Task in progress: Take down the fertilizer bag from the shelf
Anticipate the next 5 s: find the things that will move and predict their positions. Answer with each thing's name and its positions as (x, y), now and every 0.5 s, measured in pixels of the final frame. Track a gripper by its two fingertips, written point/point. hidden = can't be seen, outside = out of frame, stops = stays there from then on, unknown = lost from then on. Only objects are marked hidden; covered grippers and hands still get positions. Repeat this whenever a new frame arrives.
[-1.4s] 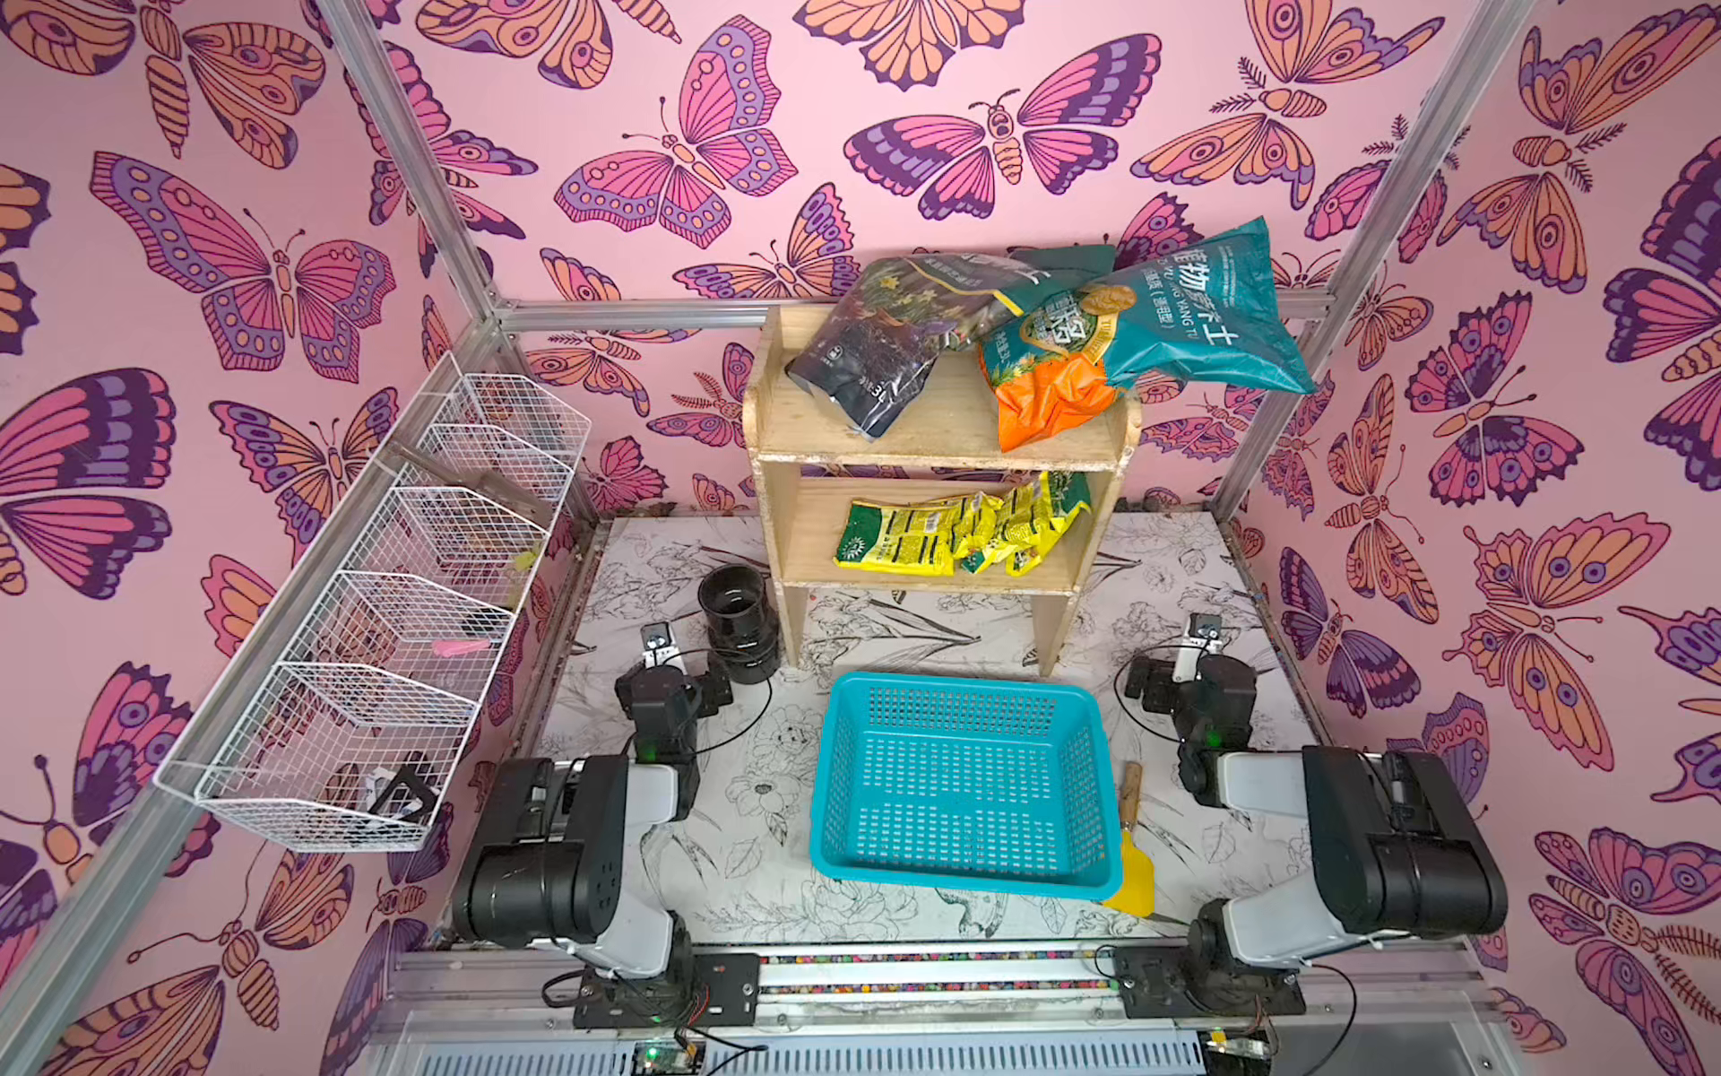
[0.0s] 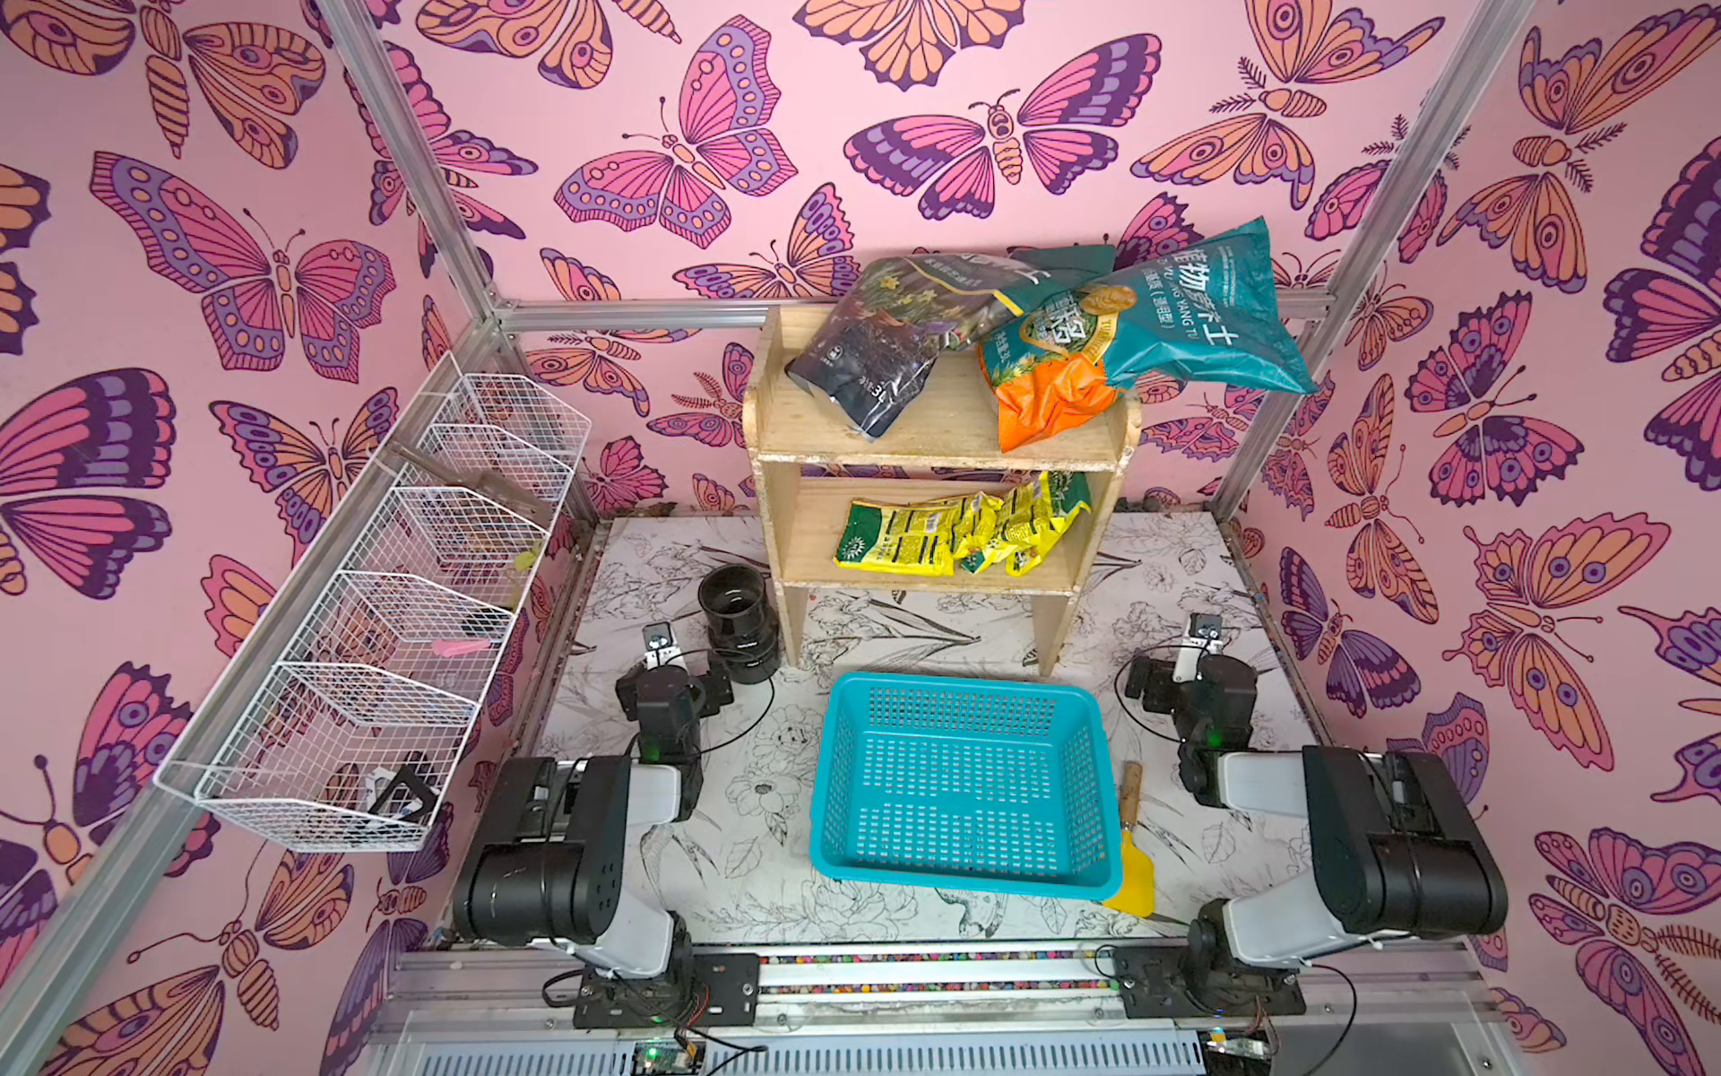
dark green soil bag: (933, 323) (933, 323) (933, 323) (933, 323) (932, 320) (931, 317) (930, 315) (947, 299) (928, 258) (928, 317) (930, 370)
robot's left gripper: (645, 669)/(711, 655) (629, 647)/(700, 629) (579, 586)/(657, 551) (660, 504)/(739, 492) (860, 432)/(941, 476) (860, 392)/(933, 440) (825, 370)/(893, 402) (844, 365)/(858, 368) (833, 343)/(847, 342) (863, 360)/(879, 363) (782, 494)/(799, 497)
robot's right gripper: (1137, 653)/(1205, 660) (1159, 562)/(1231, 574) (1139, 531)/(1208, 559) (1038, 516)/(1121, 518) (1044, 522)/(1133, 524) (1045, 545)/(1134, 541) (1041, 561)/(1129, 553) (1049, 562)/(1138, 556) (1024, 572)/(1108, 562) (1027, 550)/(1113, 540) (1030, 582)/(1101, 578)

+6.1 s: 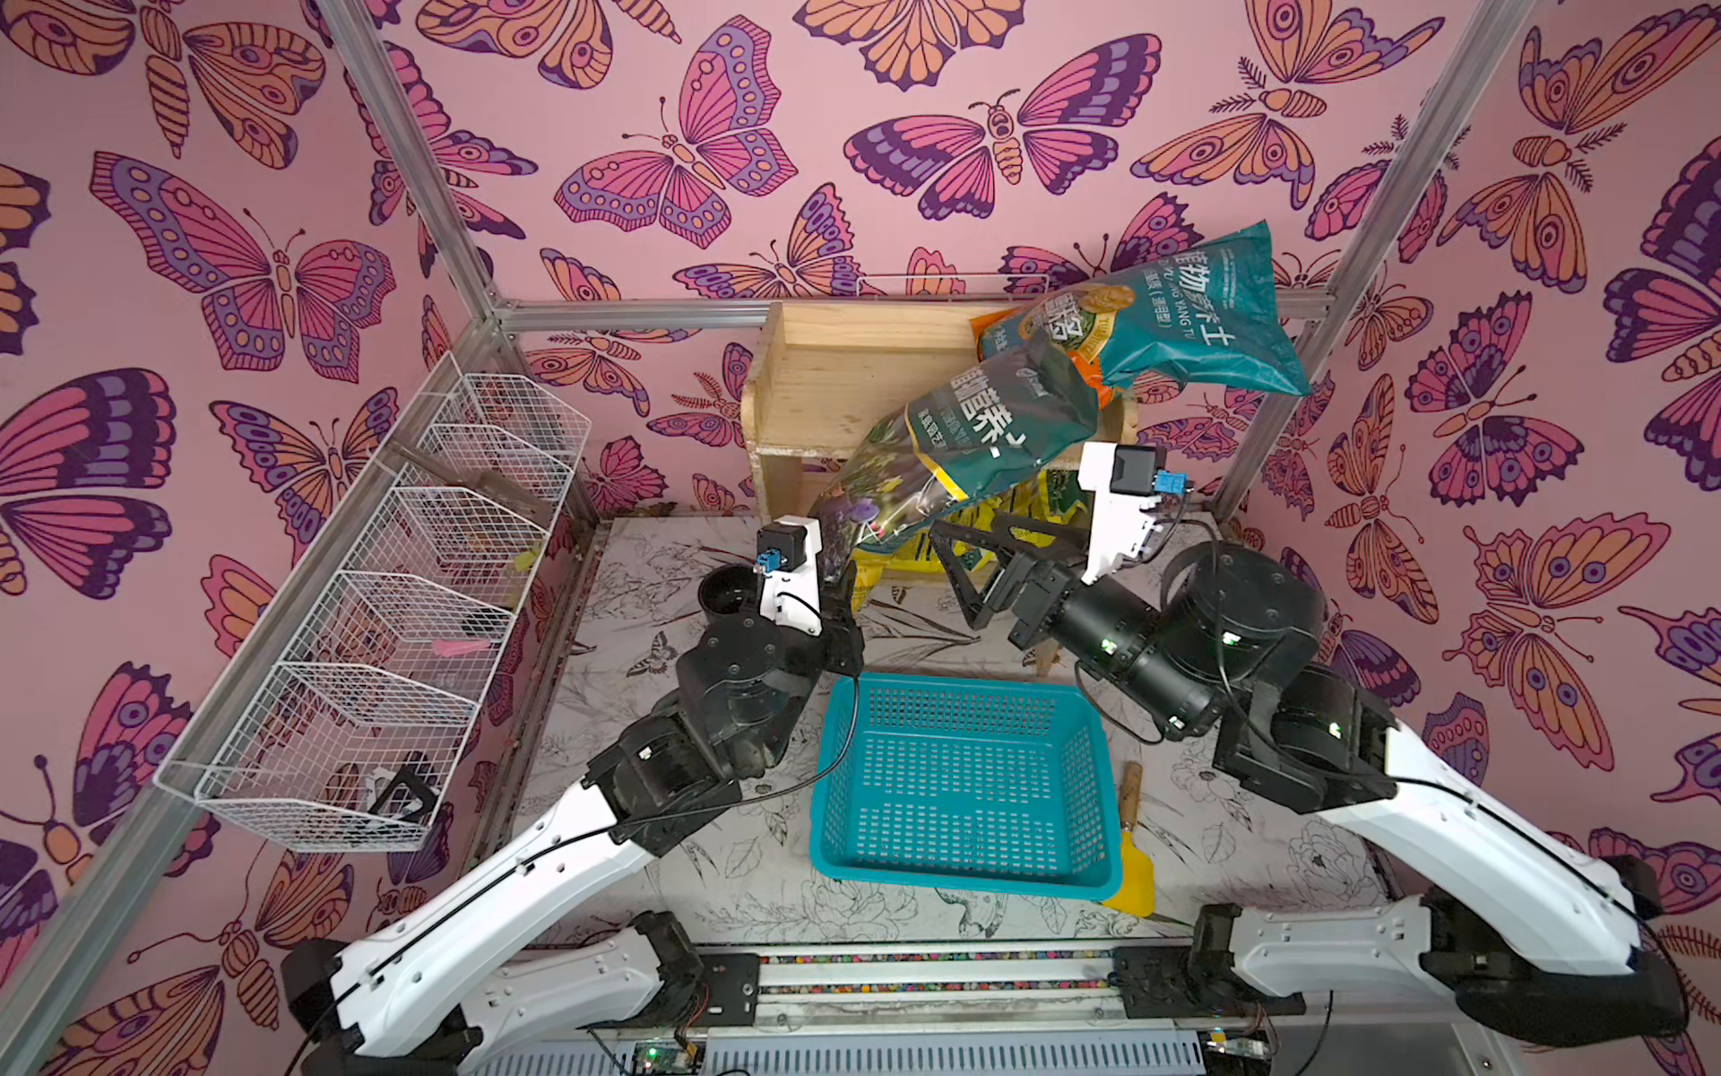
dark green soil bag: (960, 447) (947, 439) (912, 478) (925, 544) (977, 609) (1030, 674) (1054, 699) stops
robot's left gripper: (838, 561)/(853, 564) (835, 564)/(850, 566) (800, 554)/(875, 567) (728, 591)/(810, 600) (798, 600)/(878, 609) (810, 602)/(890, 612) (823, 606)/(902, 616) (841, 593)/(923, 610) (916, 510)/(997, 550) (964, 440)/(1046, 495) (1028, 409)/(1084, 463)
robot's right gripper: (934, 529)/(994, 520) (894, 448)/(959, 462) (916, 458)/(920, 458) (994, 576)/(999, 575) (1070, 674)/(1075, 672) (1068, 693)/(1073, 692) (1075, 704)/(1143, 706) (1155, 639)/(1240, 656) (1171, 530)/(1250, 546) (1136, 546)/(1202, 583) (1139, 540)/(1196, 582)

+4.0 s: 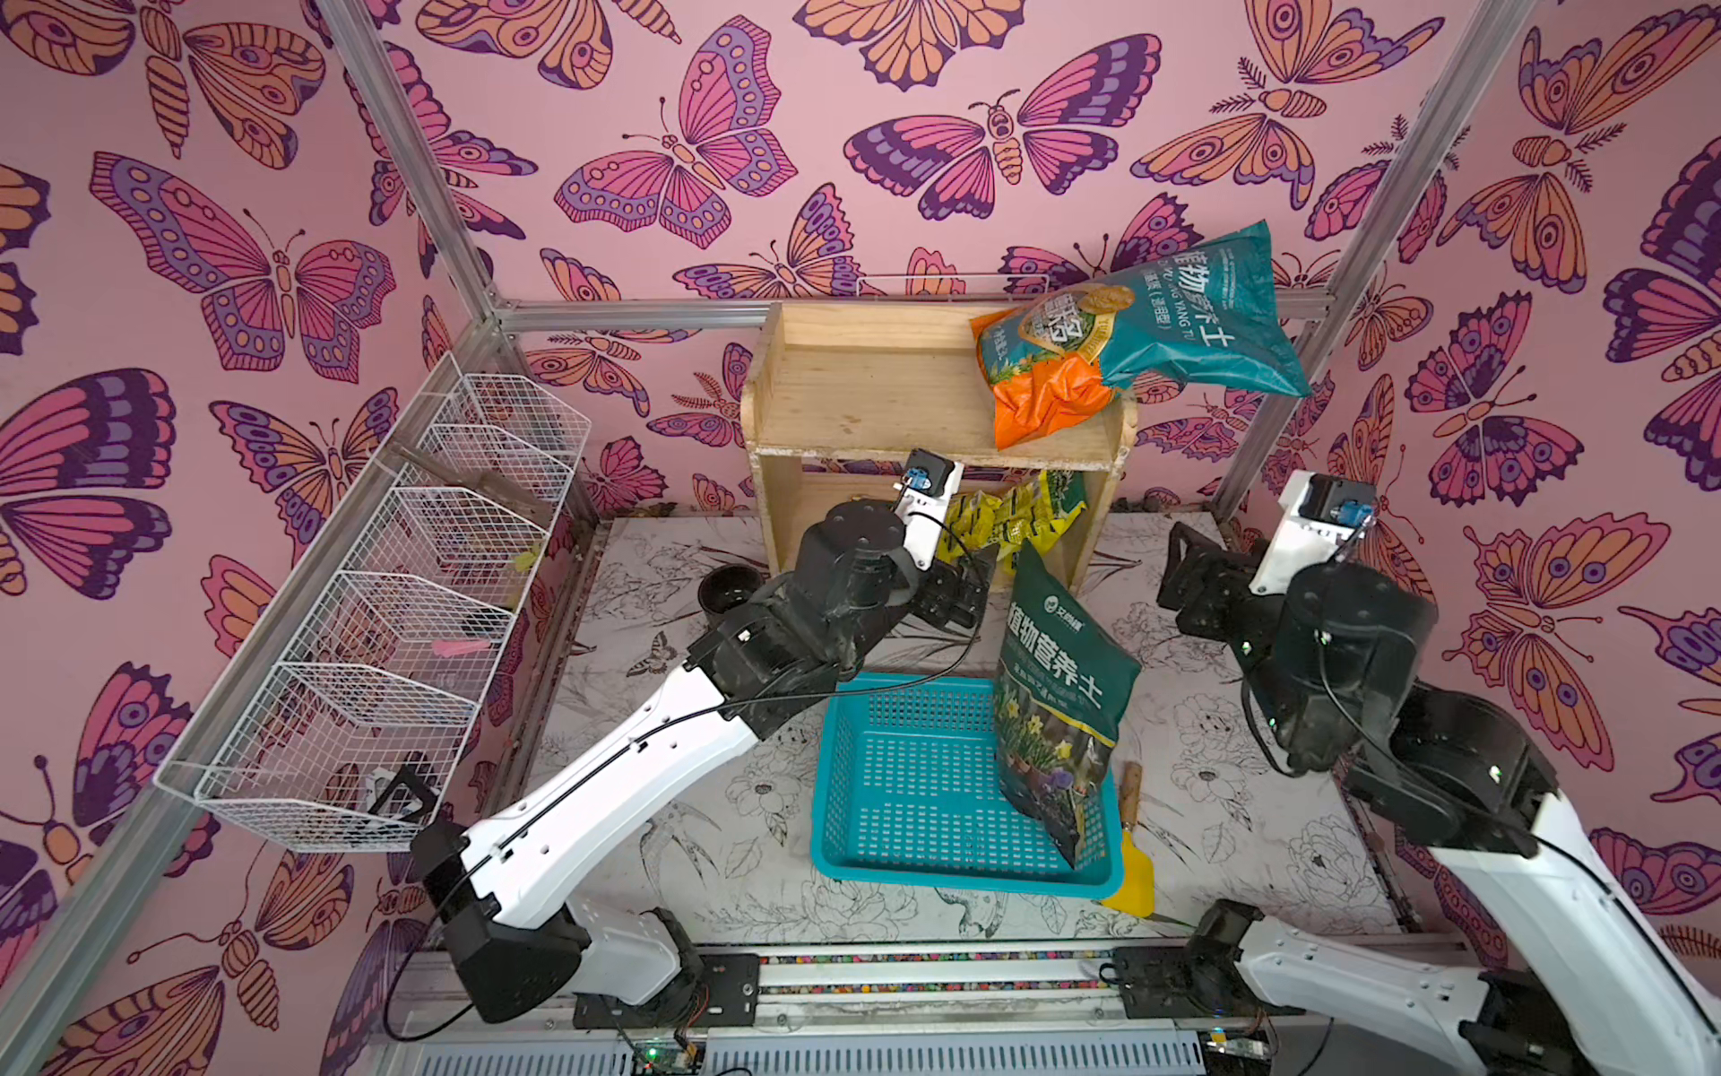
teal and orange soil bag: (1145, 331) (1145, 330) (1145, 329) (1145, 328) (1143, 328) (1151, 293) (1153, 293) (1145, 329) (1137, 351) (1135, 360) (1100, 363)
robot's left gripper: (916, 510)/(997, 550) (964, 439)/(1046, 495) (1028, 409)/(1084, 463) (1028, 371)/(1086, 413) (1045, 380)/(1049, 383) (1037, 350)/(1044, 352) (1038, 354)/(1045, 355) (1033, 386)/(1040, 388) (1030, 416)/(1038, 418) (1031, 430)/(1039, 432) (982, 423)/(1046, 440)
robot's right gripper: (1171, 530)/(1250, 546) (1136, 546)/(1202, 583) (1139, 540)/(1196, 582) (1141, 540)/(1199, 581) (1158, 537)/(1218, 577) (1150, 523)/(1205, 558) (1147, 472)/(1187, 491) (1135, 443)/(1166, 460) (1059, 415)/(1090, 441) (1048, 381)/(1089, 418) (1048, 386)/(1053, 389)

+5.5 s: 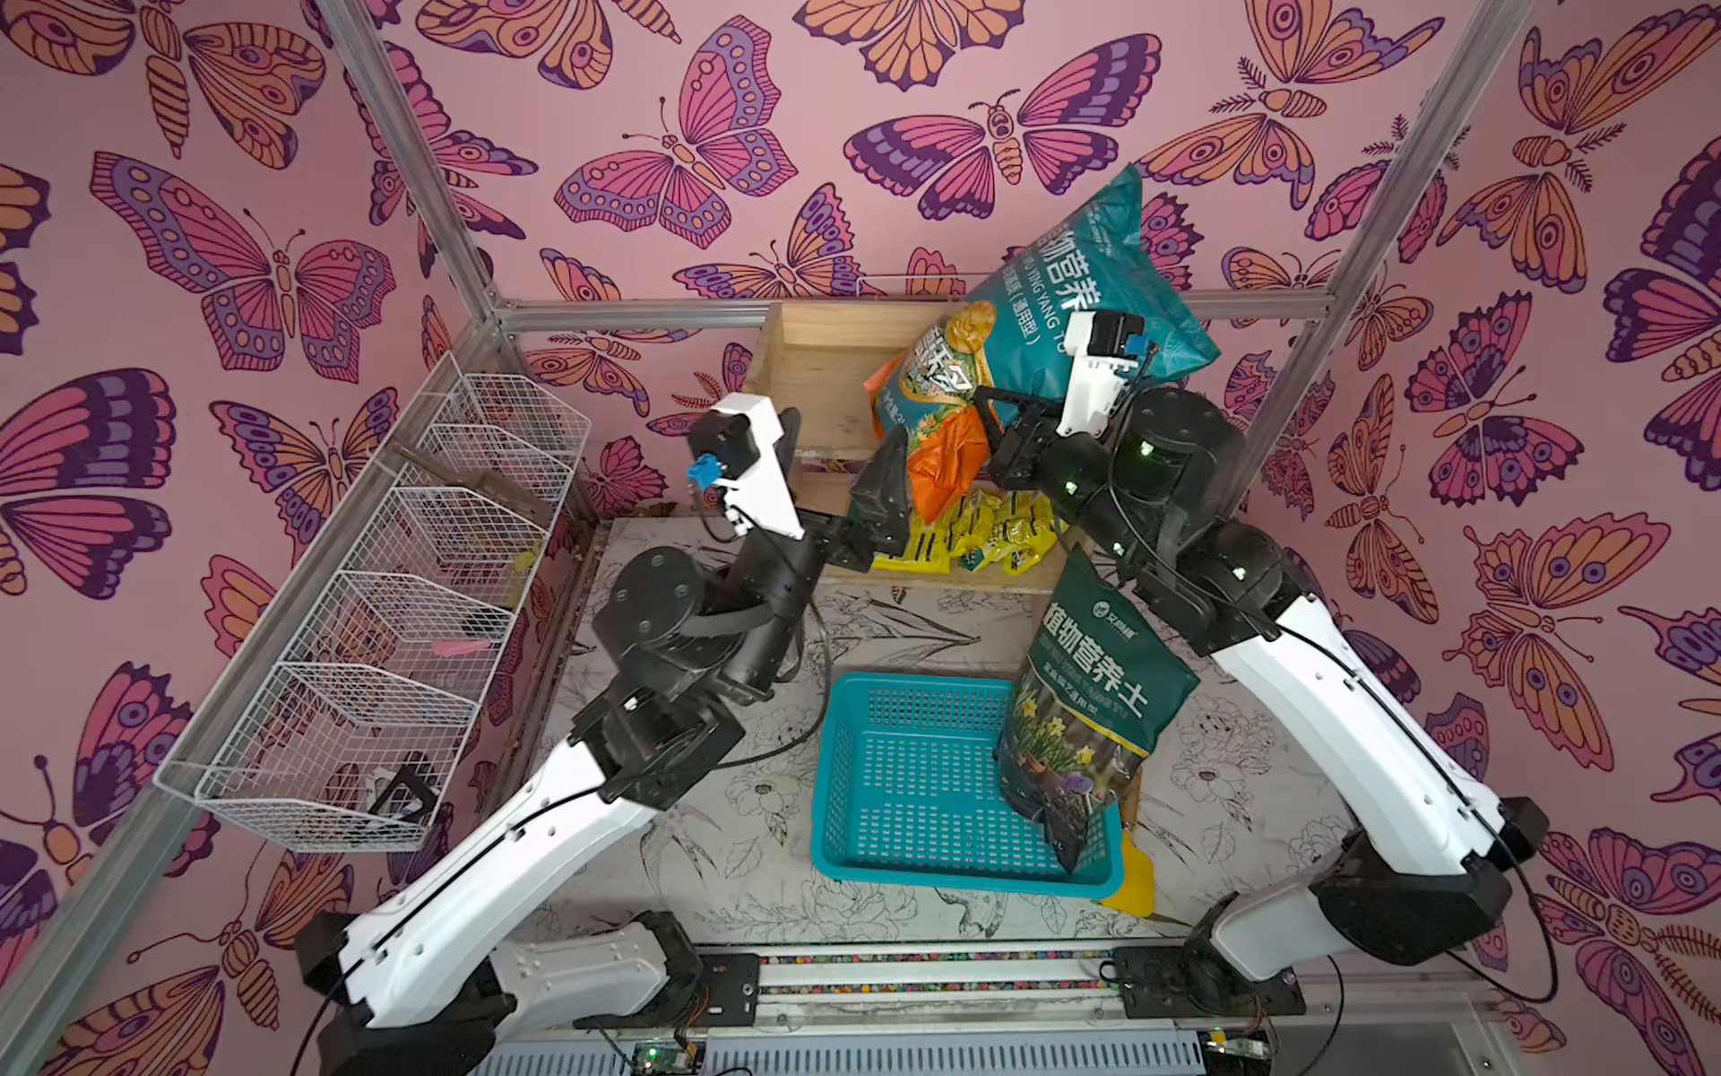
teal and orange soil bag: (1033, 344) (954, 493) (994, 588) (1051, 658) (1031, 692) (1010, 712) stops
robot's left gripper: (803, 415)/(908, 432) (710, 474)/(808, 471) (708, 523)/(799, 517) (744, 567)/(828, 561) (743, 574)/(826, 566) (743, 574)/(826, 566) (758, 561)/(842, 561) (812, 593)/(862, 610) (877, 588)/(918, 619) (892, 552)/(932, 583) (902, 554)/(915, 565)
robot's right gripper: (982, 391)/(990, 391) (925, 565)/(934, 561) (945, 674)/(954, 669) (1009, 706)/(1018, 705) (1001, 739)/(1010, 739) (981, 733)/(1046, 732) (1001, 678)/(1074, 682) (1033, 621)/(1095, 630) (1011, 607)/(1062, 615) stops

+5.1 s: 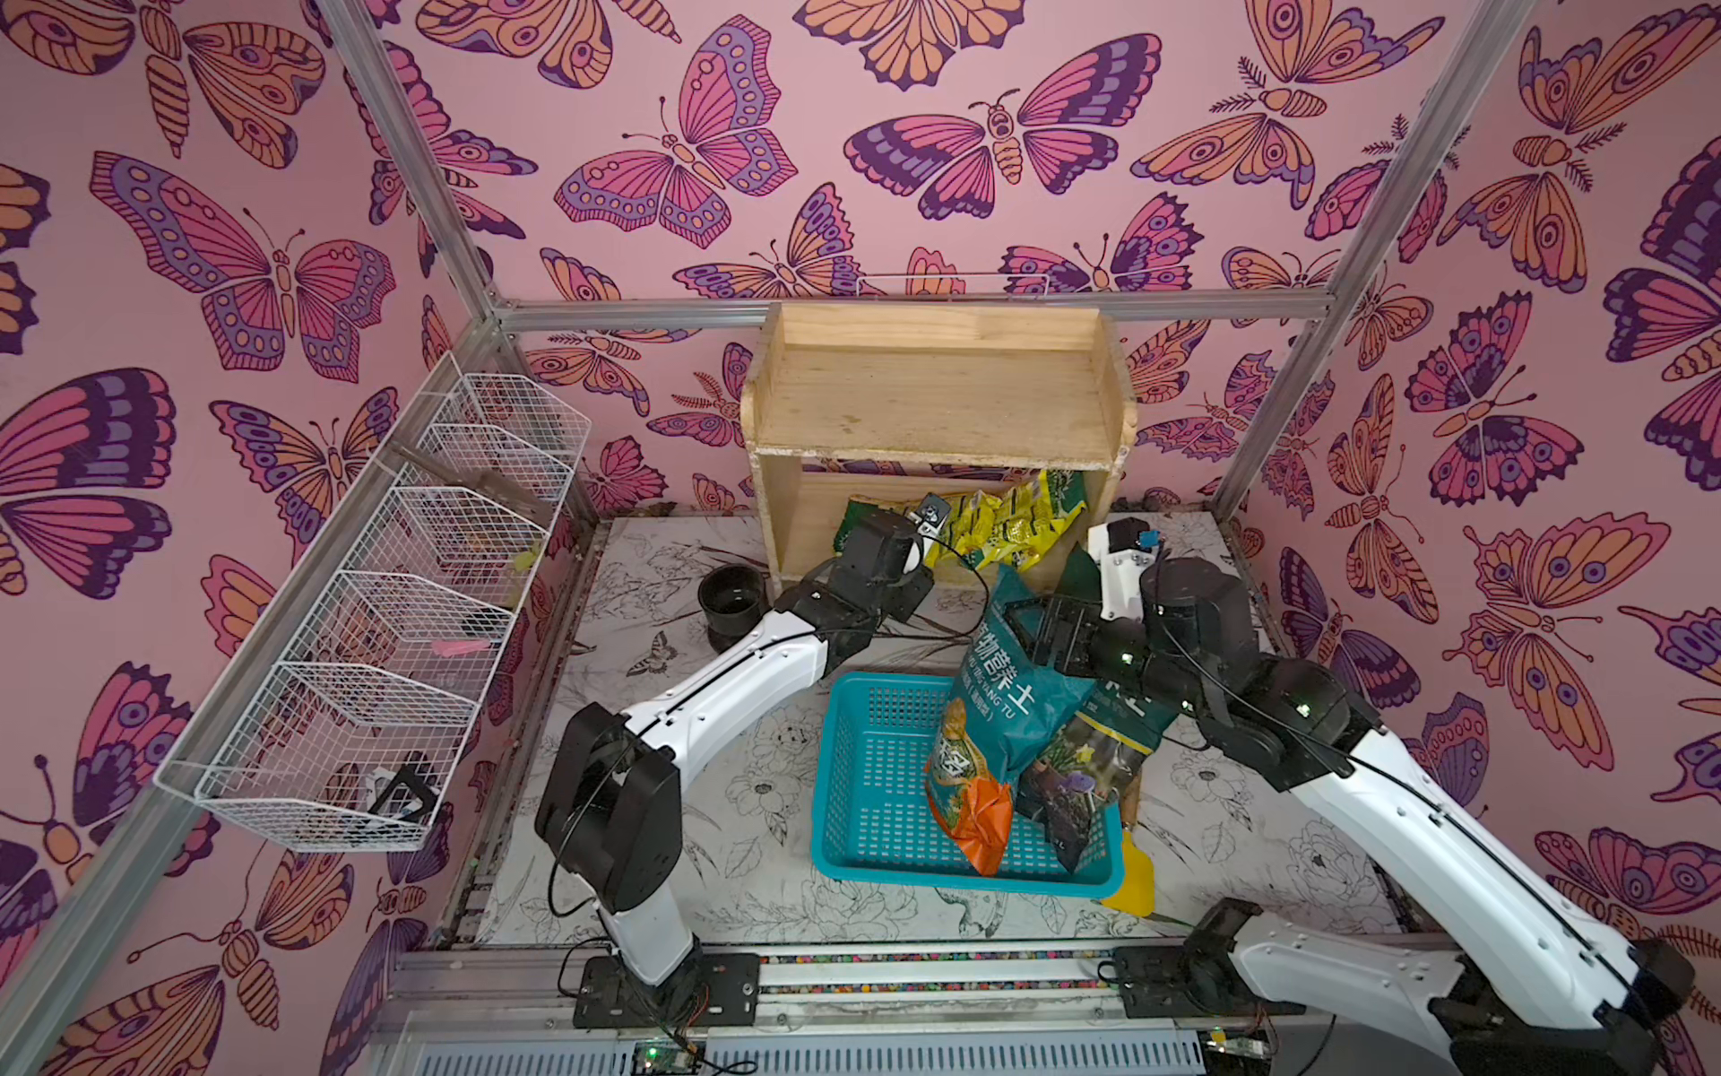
small yellow fertilizer packet: (895, 535) (906, 533) (898, 527) (893, 533) (900, 581) (924, 652) (937, 684) (929, 730) (913, 764) stops
robot's left gripper: (906, 555)/(910, 558) (895, 542)/(899, 544) (870, 510)/(874, 511) (868, 531)/(873, 533) (864, 562)/(869, 564) (885, 654)/(890, 654) (914, 698)/(919, 697) (911, 723)/(917, 721) (906, 722)/(972, 700) (838, 608)/(893, 610) (910, 587)/(950, 614)
robot's right gripper: (1005, 610)/(1053, 618) (1009, 610)/(1059, 616) (1024, 603)/(1077, 607) (1044, 597)/(1113, 603) (1026, 597)/(1095, 602) (1024, 604)/(1090, 611) (1024, 602)/(1089, 610) (1030, 600)/(1094, 608) (1025, 600)/(1090, 608) (1023, 600)/(1090, 607) (1035, 597)/(1104, 607)

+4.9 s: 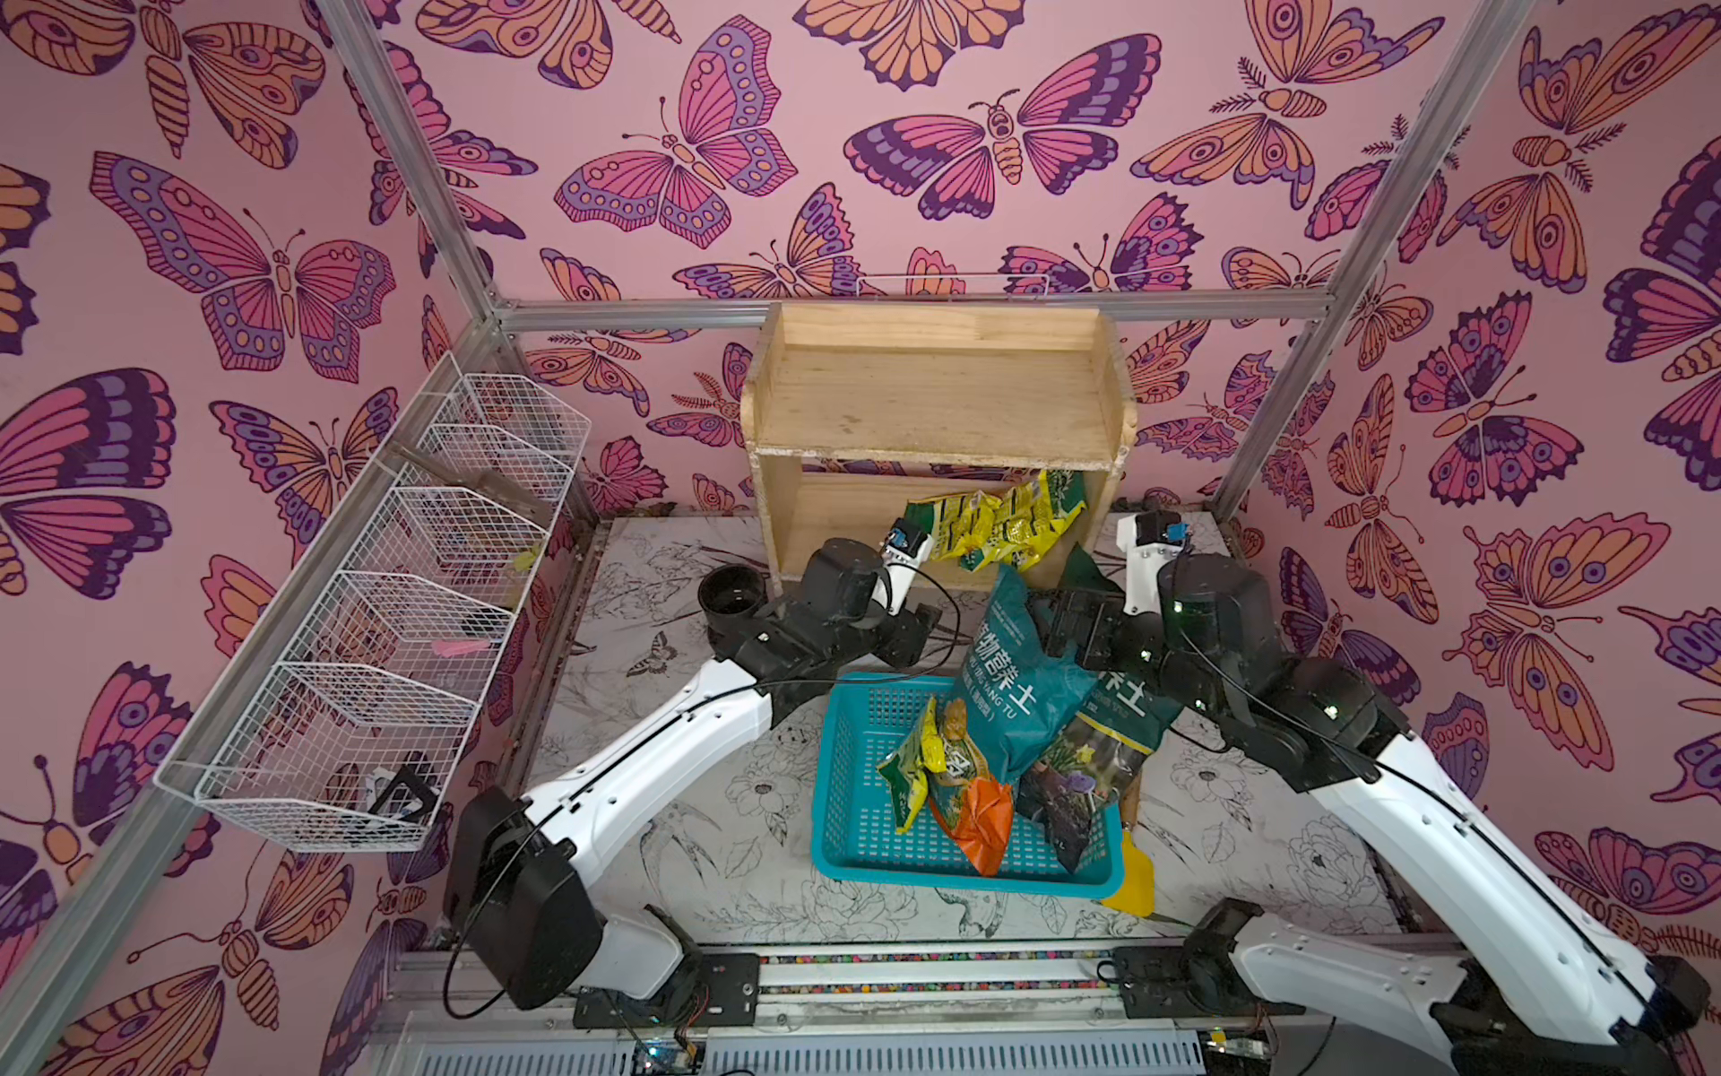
small yellow fertilizer packet: (952, 530) (953, 530) (956, 528) (957, 525) (951, 520) (932, 530) (922, 549) (920, 555) (917, 551) (920, 554) (895, 551)
robot's left gripper: (901, 592)/(941, 616) (937, 543)/(977, 568) (955, 529)/(992, 547) (965, 534)/(981, 541) (961, 538)/(963, 539) (930, 541)/(932, 542) (896, 563)/(939, 580) (920, 545)/(972, 569) (912, 559)/(959, 583) (937, 568)/(944, 571) (905, 560)/(912, 561)
robot's right gripper: (1029, 599)/(1097, 607) (1058, 610)/(1127, 626) (1061, 611)/(1129, 627) (1053, 608)/(1120, 624) stops

